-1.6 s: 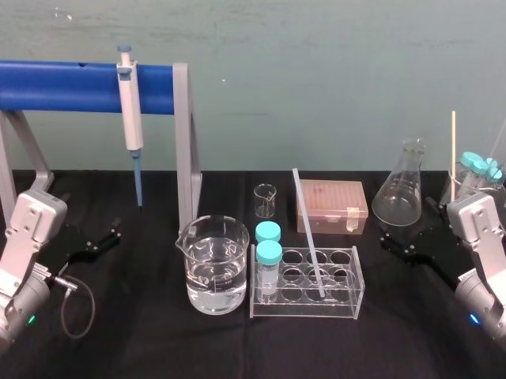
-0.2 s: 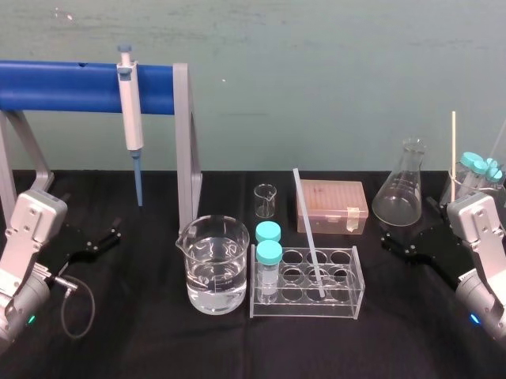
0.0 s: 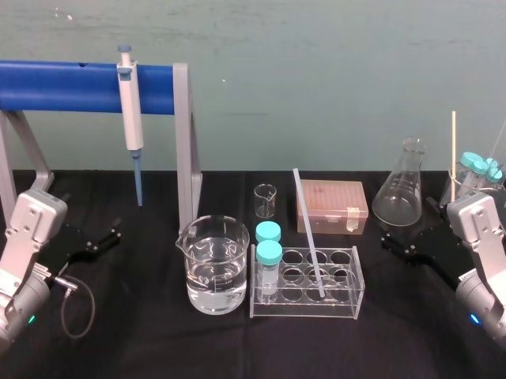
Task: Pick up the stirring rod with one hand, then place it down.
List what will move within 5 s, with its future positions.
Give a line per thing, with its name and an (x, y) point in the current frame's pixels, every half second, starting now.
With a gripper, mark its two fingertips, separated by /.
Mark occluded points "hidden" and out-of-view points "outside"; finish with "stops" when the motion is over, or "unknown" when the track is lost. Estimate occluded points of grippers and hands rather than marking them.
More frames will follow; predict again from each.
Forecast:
white stirring rod: (309, 233) (309, 233) (309, 233) (309, 233) (309, 233) (309, 233) (309, 233) (309, 233) (309, 233) (308, 227) (307, 212)
robot's right gripper: (381, 224)/(424, 202) (381, 224)/(424, 202) (372, 197)/(415, 182) (313, 189)/(352, 176) (283, 199)/(320, 184) (277, 204)/(314, 190) (279, 202)/(313, 190) (287, 199)/(305, 192) (297, 197)/(300, 196) (297, 197)/(300, 196) (296, 181)/(299, 180)

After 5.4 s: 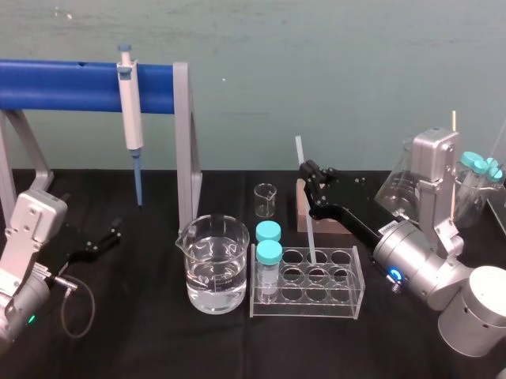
white stirring rod: (306, 200) (323, 162) (350, 145) (352, 147) (351, 148) (352, 149) (352, 150) (353, 151) (353, 152) (353, 153) (343, 156)
robot's right gripper: (299, 167)/(302, 166) (319, 126)/(322, 125) (346, 109)/(350, 108) (348, 111)/(351, 110) (347, 112)/(350, 111) (346, 113)/(350, 111) (347, 114)/(350, 112) (349, 115)/(352, 114) (349, 117)/(352, 115) (349, 117)/(352, 116) (338, 120)/(341, 118)

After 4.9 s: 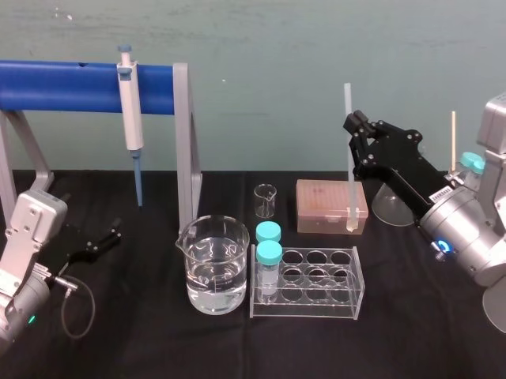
white stirring rod: (350, 154) (315, 166) (307, 180) (313, 193) (313, 201) (312, 209) (311, 220) (310, 226) (307, 229) (302, 235) (300, 236)
robot's right gripper: (345, 118)/(349, 117) (300, 130)/(303, 128) (310, 150)/(312, 148) (308, 161)/(311, 160) (307, 170)/(310, 169) (308, 181)/(311, 179) (307, 190)/(309, 189) (307, 199)/(309, 197) (303, 199)/(310, 195) (293, 202)/(317, 189) (290, 200)/(326, 181)

